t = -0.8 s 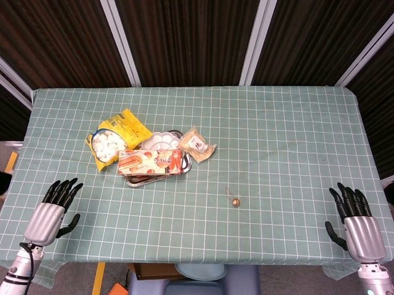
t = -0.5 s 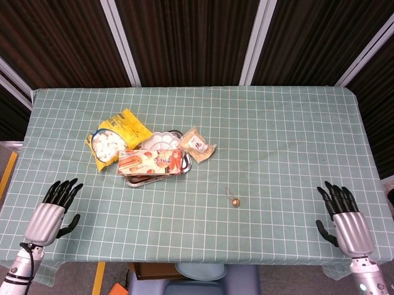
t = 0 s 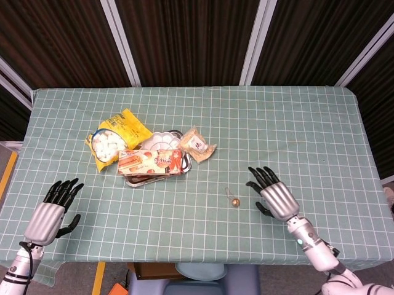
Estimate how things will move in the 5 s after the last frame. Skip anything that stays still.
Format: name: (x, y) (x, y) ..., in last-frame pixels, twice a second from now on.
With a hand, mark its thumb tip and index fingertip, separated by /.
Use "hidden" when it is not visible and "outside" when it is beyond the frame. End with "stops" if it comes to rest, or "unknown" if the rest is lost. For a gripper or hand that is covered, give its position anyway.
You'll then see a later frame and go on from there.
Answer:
small golden bell with string: (235, 202) (235, 202) (235, 202) (235, 202) (235, 201) (234, 201) (231, 200) (243, 195) (243, 200) (235, 202) (235, 203)
right robot hand: (257, 203)/(247, 184) (238, 203)/(233, 194) (238, 203)/(234, 197) (237, 203)/(235, 199) (236, 203)/(236, 199) (234, 203)/(234, 199) (231, 202)/(230, 198) (243, 198)/(243, 195) (242, 202)/(241, 199) (236, 204)/(234, 201) (236, 205)/(235, 202)

